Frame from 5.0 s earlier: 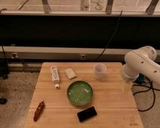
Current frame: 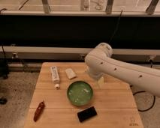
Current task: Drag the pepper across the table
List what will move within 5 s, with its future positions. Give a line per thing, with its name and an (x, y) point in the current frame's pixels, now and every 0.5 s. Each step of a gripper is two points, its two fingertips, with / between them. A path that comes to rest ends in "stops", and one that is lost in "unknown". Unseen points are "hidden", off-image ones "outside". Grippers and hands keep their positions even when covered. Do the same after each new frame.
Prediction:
robot's right gripper: (99, 89)/(84, 76) (93, 88)/(76, 79) (86, 89)/(69, 81) (80, 89)/(62, 84) (73, 91)/(54, 88) (66, 93)/(46, 92) (61, 95)/(41, 96) (56, 97)/(36, 98) (54, 98)/(34, 100) (52, 100)/(32, 103) (51, 101)/(31, 105)

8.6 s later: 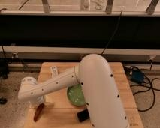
dark red pepper: (39, 111) (39, 111) (39, 111) (39, 112) (36, 113) (34, 112) (35, 112) (36, 113) (37, 113) (38, 113) (40, 113)
robot's right gripper: (50, 105)/(32, 110) (49, 106)/(30, 111) (47, 107)/(31, 111) (41, 108)/(35, 109) (38, 108)/(37, 108) (35, 106)/(34, 107) (38, 106)/(33, 108) (39, 106)/(34, 108) (40, 106)/(35, 108) (41, 106)/(37, 108) (43, 106)/(39, 108)

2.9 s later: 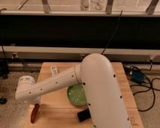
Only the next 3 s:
dark red pepper: (35, 112) (36, 113) (37, 113) (38, 113) (40, 114) (44, 113) (45, 112)
robot's right gripper: (38, 106)/(34, 107) (38, 106)/(33, 108) (40, 106)/(35, 108) (41, 106)/(36, 108) (43, 106)/(38, 108) (46, 106)/(42, 107) (47, 105)/(43, 107)

